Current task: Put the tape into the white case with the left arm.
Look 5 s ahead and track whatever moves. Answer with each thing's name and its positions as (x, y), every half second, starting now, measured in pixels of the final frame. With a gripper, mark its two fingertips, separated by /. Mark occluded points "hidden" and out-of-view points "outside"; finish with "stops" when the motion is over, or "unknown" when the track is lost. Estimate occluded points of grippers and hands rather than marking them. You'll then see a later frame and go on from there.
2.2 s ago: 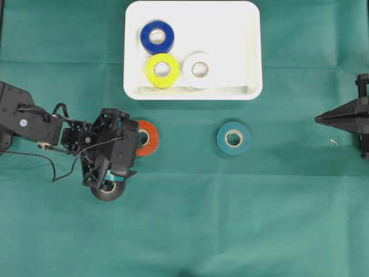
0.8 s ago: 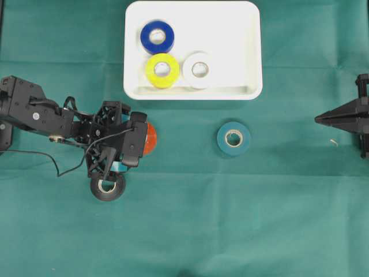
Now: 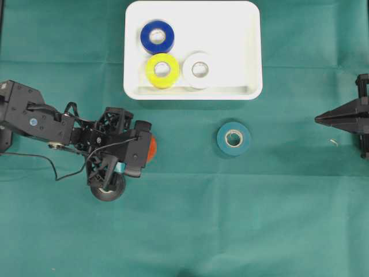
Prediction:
red tape roll: (140, 148) (150, 146) (172, 95) (187, 49) (192, 38) (195, 37) (197, 36) stops
left gripper: (142, 131)/(137, 164) (153, 128)/(147, 163) (174, 78)/(169, 112) (189, 33)/(186, 66) (193, 27)/(191, 61) (195, 32)/(192, 68) (196, 37)/(193, 75) (181, 72)/(178, 106) (160, 101)/(157, 131) (149, 107)/(145, 138) (143, 111)/(139, 143)

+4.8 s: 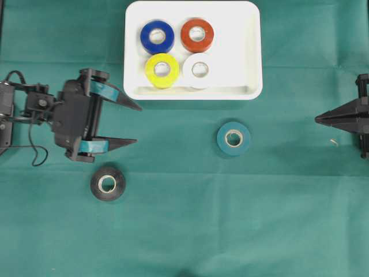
teal tape roll: (234, 138) (234, 138) (234, 138) (234, 138) (234, 138) (234, 138) (234, 138) (234, 138) (234, 138) (230, 142) (212, 144)
left gripper: (142, 110)/(138, 141) (145, 115)/(141, 146) (149, 119)/(145, 151) (179, 129)/(174, 159) (203, 133)/(198, 165) (225, 131)/(220, 168) (237, 128)/(230, 166) (239, 124)/(232, 161) (238, 122)/(232, 158) (234, 125)/(227, 159) (216, 127)/(209, 161)

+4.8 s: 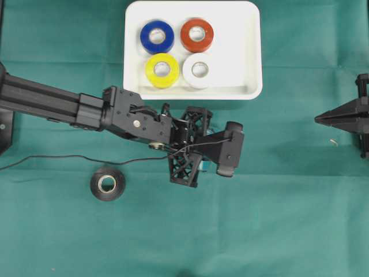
teal tape roll: (213, 143) (211, 147) (214, 147) (218, 113) (226, 83) (230, 73) (230, 67) stops
left gripper: (216, 126)/(209, 160) (215, 130)/(208, 164) (218, 130)/(210, 165) (221, 96)/(214, 131) (229, 66)/(222, 101) (233, 57)/(228, 91) (236, 53)/(230, 94) (224, 72)/(217, 114) (203, 105)/(194, 142) (181, 138)/(171, 170) (152, 142)/(141, 173)

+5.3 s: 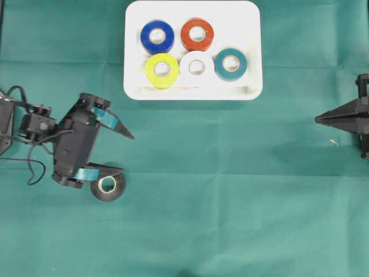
black tape roll: (108, 184) (108, 184) (108, 184) (108, 184) (108, 184) (108, 184) (107, 184) (107, 177) (118, 183) (140, 163) (165, 133)
left gripper: (135, 138)/(124, 170) (123, 136)/(114, 168) (119, 148)/(108, 179) (116, 161)/(103, 190) (125, 168)/(110, 195) (122, 161)/(104, 195) (116, 155)/(101, 187) (112, 156)/(101, 183) (122, 161)/(111, 188) (143, 139)/(133, 166) (167, 107)/(159, 135)

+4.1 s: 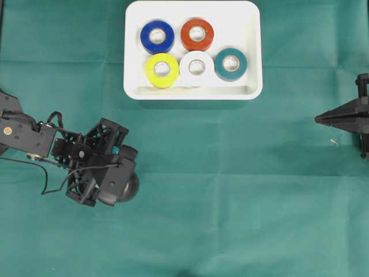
black tape roll: (121, 185) (146, 155) (172, 126) (197, 96) (218, 66) (222, 51) (225, 42) (230, 33) stops
left gripper: (125, 162)/(113, 190) (149, 131)/(139, 158) (173, 99)/(166, 127) (197, 68)/(192, 96) (216, 38)/(213, 66) (219, 23)/(217, 50) (220, 18)/(218, 51) (222, 15)/(220, 55) (208, 26)/(207, 61) (210, 62)/(209, 97) (198, 81)/(197, 115)

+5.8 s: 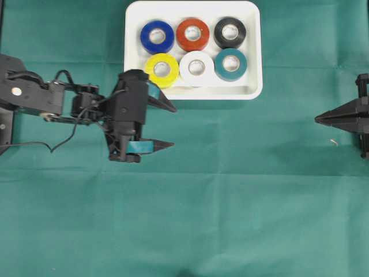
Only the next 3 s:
left gripper: (176, 111)/(175, 144) (150, 108)/(147, 142) (123, 105)/(120, 139) (96, 102)/(93, 136) (84, 102)/(80, 136) (71, 103)/(68, 137) (61, 104)/(58, 137)

